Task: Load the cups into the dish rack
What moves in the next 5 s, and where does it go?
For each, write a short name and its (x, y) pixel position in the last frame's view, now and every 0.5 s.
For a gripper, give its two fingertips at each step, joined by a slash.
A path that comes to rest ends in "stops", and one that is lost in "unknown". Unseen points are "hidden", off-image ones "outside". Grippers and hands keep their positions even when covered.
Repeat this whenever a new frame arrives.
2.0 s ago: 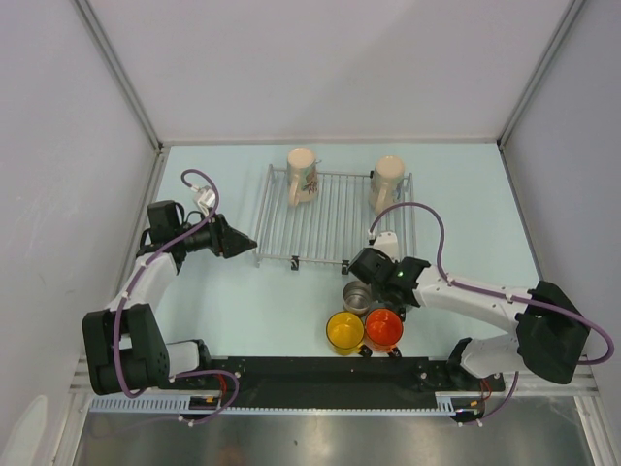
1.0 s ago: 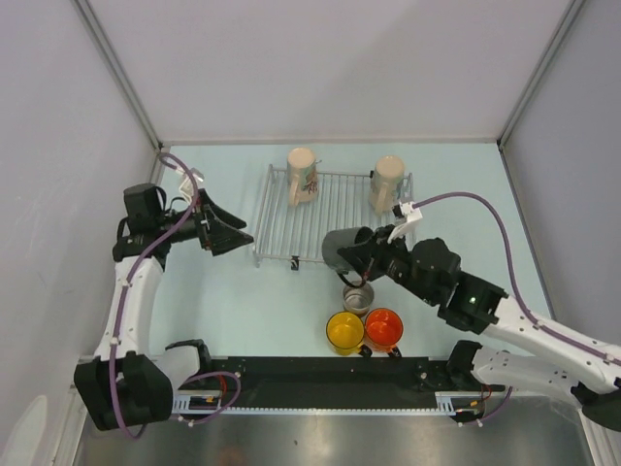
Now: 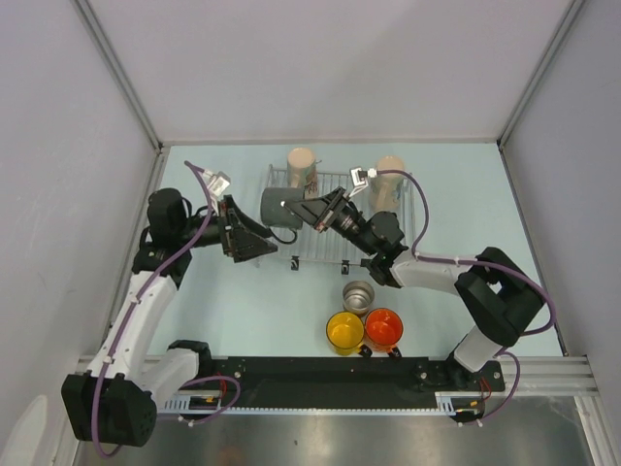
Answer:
dark grey mug: (282, 209) (276, 206) (268, 205) (261, 200) (250, 196) (251, 202) (250, 204) (250, 203) (259, 178) (289, 174) (341, 197)
robot's left gripper: (272, 233)/(277, 246) (274, 233)/(283, 243) (272, 230)/(281, 236) (268, 226)/(276, 225) (263, 222)/(269, 218) (258, 233)/(268, 230) (258, 229)/(259, 229) (257, 225)/(258, 224) (244, 179)/(247, 180) (275, 196)/(278, 197) (326, 217)/(329, 219)
robot's right gripper: (285, 203)/(285, 203) (281, 195)/(281, 195) (274, 201)/(274, 201) (268, 201)/(268, 201) (255, 193)/(255, 193) (255, 209)/(255, 210) (258, 207)/(258, 207) (258, 205)/(258, 205) (240, 287)/(244, 287) (278, 276)/(280, 256) (329, 261)/(342, 248)

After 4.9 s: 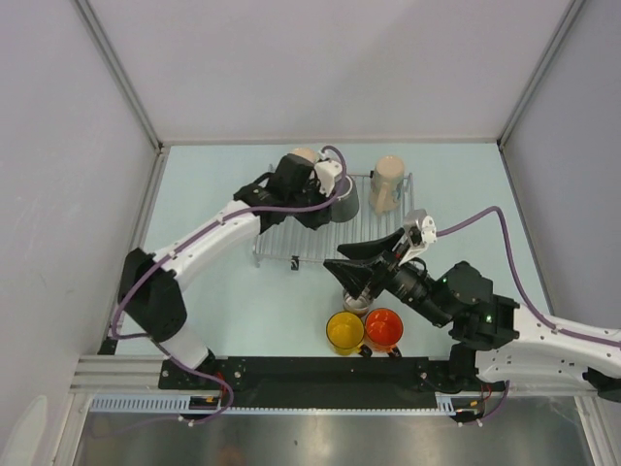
orange mug: (383, 330) (383, 330) (383, 330) (383, 330) (383, 330) (383, 330) (383, 330) (383, 330) (383, 330) (383, 330) (378, 316)
robot's left gripper: (325, 216)/(327, 218) (332, 202)/(334, 203) (327, 204)/(330, 205) (334, 206)/(336, 207) (325, 201)/(346, 213) (319, 197)/(341, 217) (342, 282)/(351, 308) (355, 291)/(362, 319) (377, 299)/(381, 327) (386, 308)/(388, 332) (390, 324)/(390, 324)
robot's right gripper: (325, 260)/(338, 246) (345, 271)/(356, 256) (347, 277)/(358, 262) (351, 276)/(362, 262) (356, 275)/(367, 261) (391, 262)/(402, 250) (431, 250)/(440, 244) (435, 246)/(445, 242) stops

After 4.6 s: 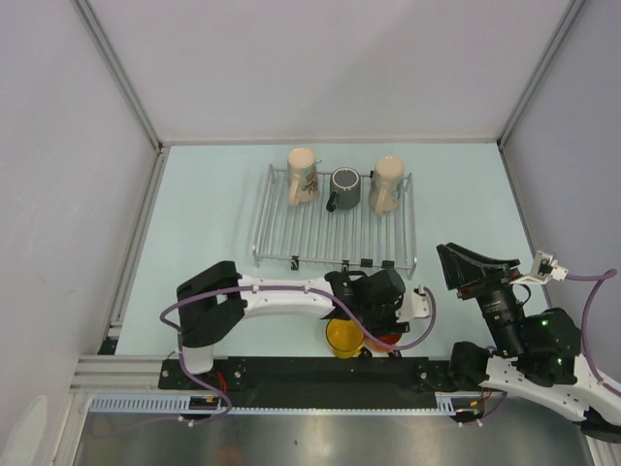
orange mug: (383, 330) (377, 313) (372, 296) (333, 247) (284, 232) (284, 245) (284, 249) (279, 249) (276, 249) (272, 250) (271, 247)
robot's left gripper: (386, 311)/(388, 332) (390, 324)/(390, 325) (377, 283)/(377, 285) (321, 229)/(322, 231) (266, 216)/(268, 217) (269, 231)/(270, 232) (269, 230)/(270, 232) (267, 232)/(269, 233) (266, 233)/(268, 234) (258, 233)/(274, 246) (252, 236)/(276, 257)
robot's right gripper: (439, 244)/(447, 242) (440, 243)/(449, 242) (440, 243)/(452, 241) (427, 250)/(435, 244) (336, 283)/(346, 274) (310, 288)/(315, 276) (304, 289)/(306, 277) (293, 271)/(292, 266) (291, 269)/(289, 269) (288, 267)/(286, 266) (289, 265)/(287, 264)

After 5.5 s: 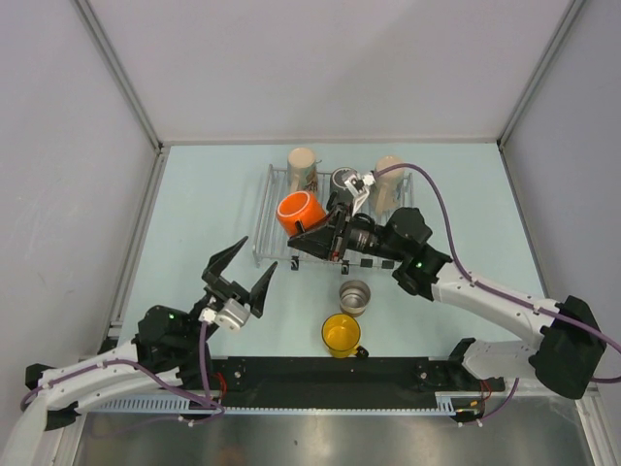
orange mug: (302, 216) (316, 209) (360, 205) (370, 204) (373, 209) (368, 213) (371, 215) (385, 229) stops
robot's left gripper: (251, 238)/(277, 261) (234, 235)/(264, 255) (228, 224)/(259, 241) (223, 192)/(248, 202) (228, 196)/(253, 206) (229, 197)/(254, 206) (229, 198)/(254, 207) (227, 196)/(252, 205) (227, 196)/(252, 205) (230, 199)/(254, 208) (238, 207)/(261, 220)
robot's right gripper: (288, 241)/(289, 240) (302, 228)/(304, 227) (342, 218)/(345, 217) (354, 210)/(357, 210) (349, 216)/(351, 216) (342, 222)/(344, 222) (344, 226)/(347, 226) (351, 235)/(368, 238) (357, 236)/(374, 239) (361, 218)/(378, 221) (373, 216)/(389, 220)

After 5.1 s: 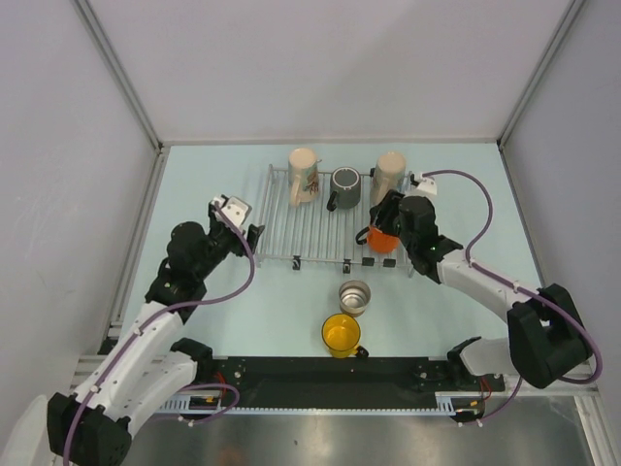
yellow mug: (342, 336) (342, 336) (341, 336) (340, 335) (339, 335) (330, 324) (301, 270) (289, 253) (293, 256) stops
robot's left gripper: (241, 210)/(263, 225) (284, 238)/(298, 262) (315, 275)/(321, 301) (327, 287)/(330, 315) (330, 301)/(331, 328) (339, 316)/(339, 316) (283, 237)/(283, 237) (271, 238)/(271, 238) (279, 245)/(279, 245) (282, 255)/(282, 255) (277, 250)/(277, 250)
robot's right gripper: (373, 210)/(388, 215) (372, 208)/(388, 212) (381, 212)/(396, 212) (383, 228)/(399, 227) (385, 229)/(401, 229) (387, 229)/(401, 229) (367, 238)/(380, 236) (326, 280)/(328, 280) (308, 277)/(309, 277) (303, 281)/(304, 281) (296, 277)/(297, 277)

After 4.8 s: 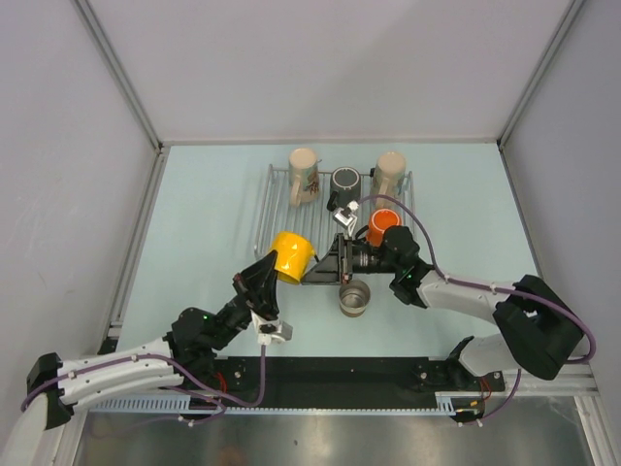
yellow mug: (292, 257) (292, 261) (291, 264) (286, 275) (302, 234) (317, 194) (320, 201) (325, 213) (325, 217) hidden (325, 217)
robot's left gripper: (280, 254)/(280, 254) (276, 253)/(276, 253) (283, 264)/(283, 264) (276, 263)/(290, 270) (252, 255)/(277, 266) (258, 248)/(277, 260) (238, 208)/(256, 216) (231, 213)/(247, 219) stops
robot's right gripper: (300, 280)/(301, 280) (297, 279)/(297, 279) (297, 298)/(298, 297) (292, 307)/(293, 306) (297, 290)/(298, 289) (314, 216)/(316, 215) (328, 231)/(331, 230) (332, 240)/(336, 239) (330, 237)/(334, 236) (326, 249)/(346, 242) (289, 211)/(310, 204)

